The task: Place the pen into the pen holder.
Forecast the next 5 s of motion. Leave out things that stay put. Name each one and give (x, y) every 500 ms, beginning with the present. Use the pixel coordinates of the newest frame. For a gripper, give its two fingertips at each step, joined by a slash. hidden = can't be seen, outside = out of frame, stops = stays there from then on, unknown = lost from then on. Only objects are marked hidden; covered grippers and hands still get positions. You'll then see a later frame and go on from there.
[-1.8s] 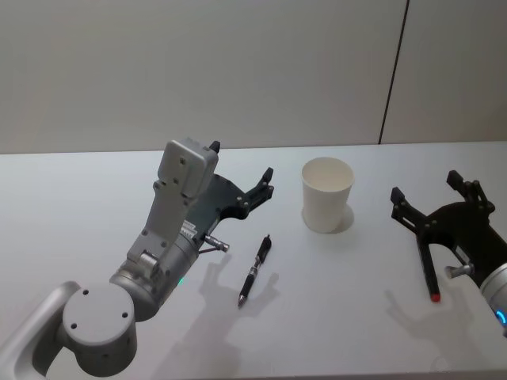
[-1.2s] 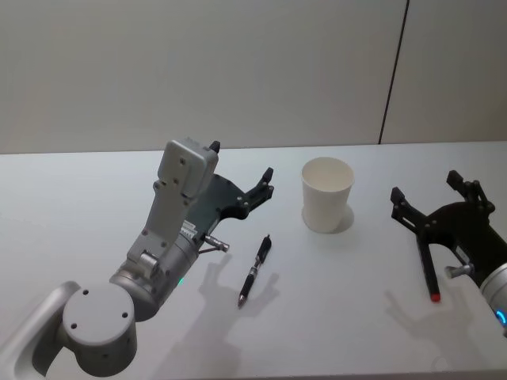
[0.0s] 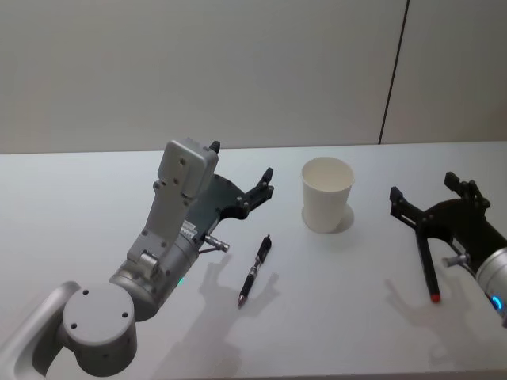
black marker with red ends: (427, 261) (427, 261) (427, 261) (427, 261) (427, 261) (427, 261) (427, 261) (427, 261) (428, 262) (425, 244) (418, 215)
robot's right gripper: (393, 192)/(445, 178) (396, 194)/(446, 180) (403, 201)/(451, 189) (409, 215)/(456, 208) (409, 225)/(455, 220) (404, 228)/(449, 223) (399, 228)/(443, 224) (405, 232)/(432, 229) (413, 238)/(422, 237) (411, 226)/(419, 225) (406, 193)/(415, 192)

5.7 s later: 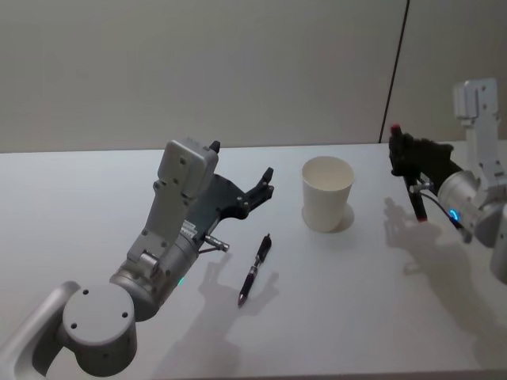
black marker with red ends: (409, 173) (390, 136) (356, 105) (332, 106) (325, 119) (325, 133) (327, 149) (327, 170) (325, 179) (322, 180) (318, 180)
robot's right gripper: (392, 140)/(401, 138) (375, 103)/(384, 100) (343, 73)/(352, 69) (319, 73)/(328, 70) (311, 89)/(319, 85) (312, 103)/(320, 100) (311, 114)/(322, 109) (301, 122)/(331, 108) (299, 119)/(342, 100) (317, 109)/(359, 93) (353, 111)/(397, 95)

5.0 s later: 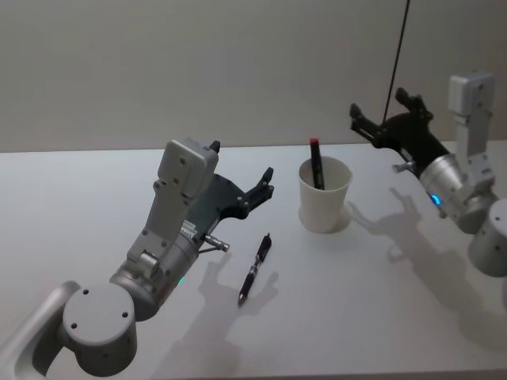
robot's left gripper: (215, 147)/(266, 173) (215, 147)/(266, 173) (215, 147)/(266, 173) (215, 148)/(265, 174) (208, 162)/(258, 185) (201, 193)/(250, 212) (206, 230)/(252, 247) (218, 248)/(261, 266) (220, 251)/(262, 270) (222, 253)/(264, 272) (228, 259)/(268, 278)
robot's right gripper: (353, 111)/(397, 95) (397, 129)/(443, 114) (422, 155)/(469, 139) (432, 168)/(480, 152) (435, 172)/(482, 155) stops

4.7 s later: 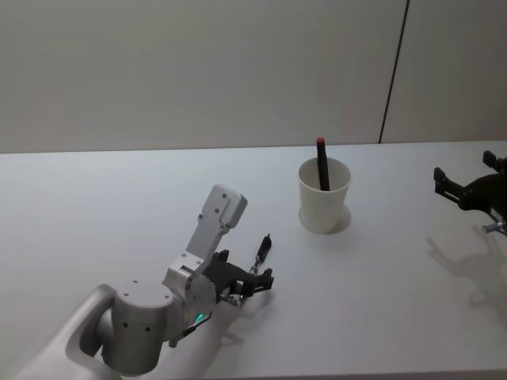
black and silver ballpoint pen: (254, 270) (254, 270) (254, 270) (255, 269) (253, 266) (249, 262) (242, 240) (249, 214) (273, 193) (306, 185) (336, 186)
robot's left gripper: (225, 256)/(266, 274) (228, 261)/(268, 281) (232, 267)/(265, 284) (240, 273)/(253, 281) (241, 276)/(247, 279) (236, 269)/(242, 272) (229, 251)/(235, 253) (231, 224)/(237, 227) (254, 204)/(260, 208) (288, 194)/(293, 199) (317, 194)/(321, 200)

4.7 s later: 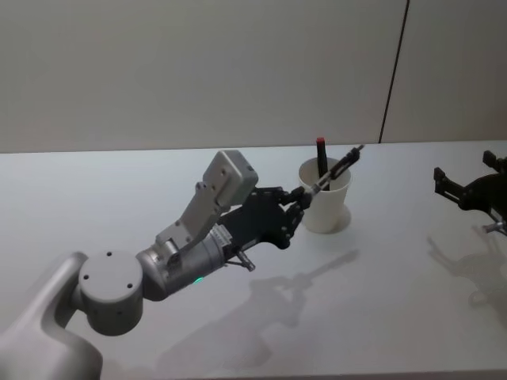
black and silver ballpoint pen: (319, 185) (348, 186) (364, 189) (367, 190) stops
robot's left gripper: (301, 193)/(306, 199) (325, 196)/(329, 202) (338, 199)/(343, 205) (343, 201)/(347, 207) stops
robot's right gripper: (436, 173)/(483, 157) (436, 173)/(483, 157) (436, 173)/(483, 157) (436, 175)/(482, 157) (439, 182)/(483, 164) (442, 197)/(479, 179) (441, 209)/(469, 194) (425, 206)/(449, 196) (403, 194)/(428, 190) (385, 182)/(410, 185) (375, 176)/(399, 184)

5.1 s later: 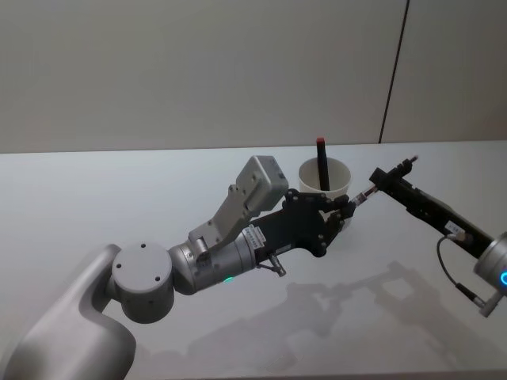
black and silver ballpoint pen: (370, 191) (371, 188) (372, 186) (373, 184) (377, 178) (389, 154) (384, 130) (365, 125) (347, 136) (336, 156) (337, 184)
robot's left gripper: (344, 201)/(348, 207) (344, 201)/(348, 207) (344, 201)/(349, 207) (341, 193)/(357, 214) (334, 183)/(364, 225) stops
robot's right gripper: (374, 175)/(397, 183) (376, 172)/(388, 178) (385, 164)/(388, 166) (388, 158)/(391, 160) (389, 154)/(393, 155) (401, 127)/(405, 127) (391, 104)/(395, 103) (368, 101)/(372, 99) (347, 113)/(351, 111) (331, 129)/(337, 125) (318, 138)/(336, 126)

